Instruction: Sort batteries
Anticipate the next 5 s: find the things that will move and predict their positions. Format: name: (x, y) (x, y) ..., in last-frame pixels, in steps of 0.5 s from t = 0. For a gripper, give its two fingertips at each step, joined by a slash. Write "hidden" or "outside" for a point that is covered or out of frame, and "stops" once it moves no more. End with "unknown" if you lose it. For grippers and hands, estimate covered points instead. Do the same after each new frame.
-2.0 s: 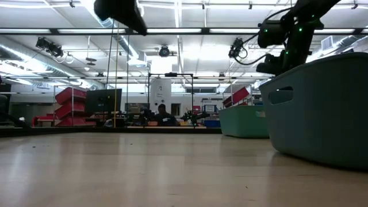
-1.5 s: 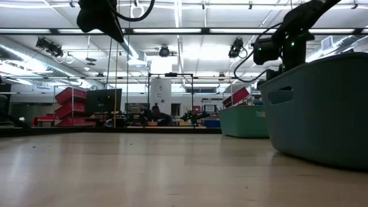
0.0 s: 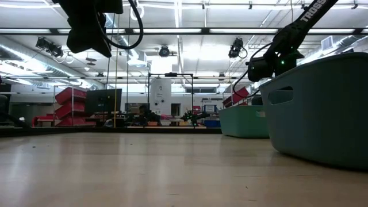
robot's left gripper: (110, 51)/(109, 56) (109, 51)/(109, 56) (108, 52)/(108, 57) (108, 51)/(107, 56) (107, 51)/(107, 56) (108, 51)/(108, 56) (108, 51)/(108, 56) (109, 51)/(109, 56) (110, 51)/(111, 56) (124, 45)/(125, 49) outside
robot's right gripper: (282, 129)/(291, 128) (290, 134)/(299, 133) (285, 135)/(294, 135) (288, 137)/(295, 137) (294, 138)/(295, 138) (303, 121)/(304, 121) (306, 87)/(307, 87) (334, 36)/(334, 36) outside outside/(329, 15) outside/(338, 8)

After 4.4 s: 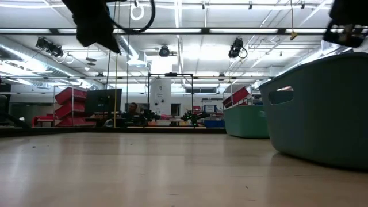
gray-blue plastic basket: (336, 111) (336, 111) (336, 111) (336, 111) (335, 111) (330, 113) (306, 118) (266, 121) (228, 120) (220, 120) (216, 119)
robot's left gripper: (117, 48)/(118, 52) (175, 5)/(174, 2) (187, 9)/(186, 7) (186, 76)/(186, 76) (195, 74)/(195, 74) (188, 15)/(188, 15) outside (184, 24)/(184, 24) (146, 74)/(146, 74) (140, 87)/(140, 87) (136, 80)/(136, 80)
robot's right gripper: (357, 2)/(346, 23) outside/(322, 2) outside outside outside outside outside (350, 107)/(350, 107) (313, 115)/(313, 115) (305, 113)/(305, 113) (304, 120)/(304, 120)

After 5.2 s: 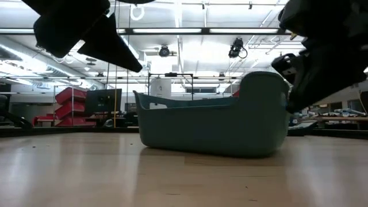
gray-blue plastic basket: (214, 118) (192, 117) stops
robot's left gripper: (139, 68)/(139, 68) (165, 39)/(165, 39) outside outside outside outside outside (161, 32)/(161, 31) (143, 79)/(143, 79) (121, 122)/(121, 122) (126, 121)/(126, 121)
robot's right gripper: (292, 112)/(292, 112) (263, 89)/(263, 89) (256, 58)/(256, 58) (235, 29)/(235, 29) (229, 53)/(229, 53) (230, 60)/(230, 60) (250, 84)/(250, 84) (254, 98)/(254, 98) (258, 97)/(258, 97) (268, 109)/(268, 109) (267, 107)/(267, 107)

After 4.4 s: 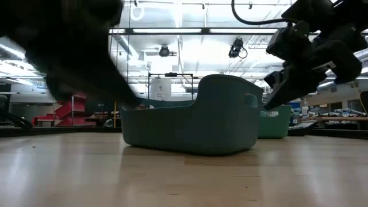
gray-blue plastic basket: (191, 117) (193, 117) (195, 117) (197, 117) (197, 117) (197, 117) (182, 117) (162, 118) stops
robot's left gripper: (140, 102)/(140, 102) (124, 123)/(124, 123) (121, 123)/(121, 123) (117, 94)/(117, 94) (184, 27)/(184, 27) (200, 17)/(200, 17) (203, 7)/(203, 7) (170, 35)/(170, 35) (162, 58)/(162, 58) (177, 52)/(177, 52) (171, 53)/(171, 53)
robot's right gripper: (265, 107)/(265, 107) (267, 107)/(267, 107) (267, 108)/(267, 108) (297, 119)/(297, 119) (289, 71)/(289, 71) (274, 107)/(274, 107) (224, 112)/(224, 112) (188, 94)/(188, 94) (203, 111)/(203, 111) (222, 110)/(222, 110) (203, 117)/(203, 117)

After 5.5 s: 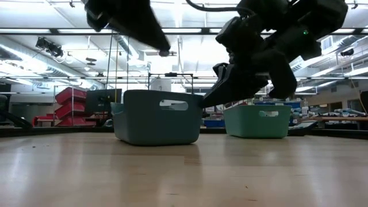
gray-blue plastic basket: (159, 118) (159, 118) (159, 118) (156, 119) (156, 119) (156, 119) (154, 120) (152, 120) stops
robot's left gripper: (167, 48)/(167, 48) (156, 88)/(156, 88) (134, 118)/(134, 118) (129, 112)/(129, 112) (161, 100)/(161, 100) (168, 111)/(168, 111) (159, 117)/(159, 117) (157, 124)/(157, 124) (151, 124)/(151, 124) (168, 108)/(168, 108) (157, 81)/(157, 81)
robot's right gripper: (201, 105)/(201, 105) (214, 117)/(214, 117) (225, 114)/(225, 114) (227, 117)/(227, 117) (233, 104)/(233, 104) (248, 76)/(248, 76) (247, 75)/(247, 75) (247, 75)/(247, 75) (247, 75)/(247, 75) (247, 75)/(247, 75) (248, 83)/(248, 83)

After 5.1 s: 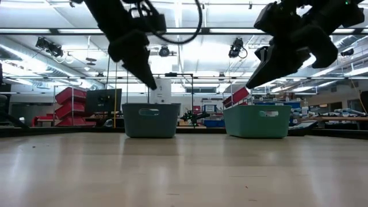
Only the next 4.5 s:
robot's left gripper: (155, 88)/(155, 88) (148, 107)/(148, 107) (149, 110)/(149, 110) (148, 112)/(148, 112) (152, 111)/(152, 111) (153, 111)/(153, 111) (156, 107)/(156, 107) (175, 88)/(175, 88) (172, 56)/(172, 56) (158, 35)/(158, 35)
robot's right gripper: (249, 87)/(249, 87) (247, 88)/(247, 88) (247, 88)/(247, 88) (247, 88)/(247, 88) (247, 87)/(247, 87) (247, 87)/(247, 87) (249, 86)/(249, 86) (259, 58)/(259, 58) (280, 82)/(280, 82) (280, 100)/(280, 100)

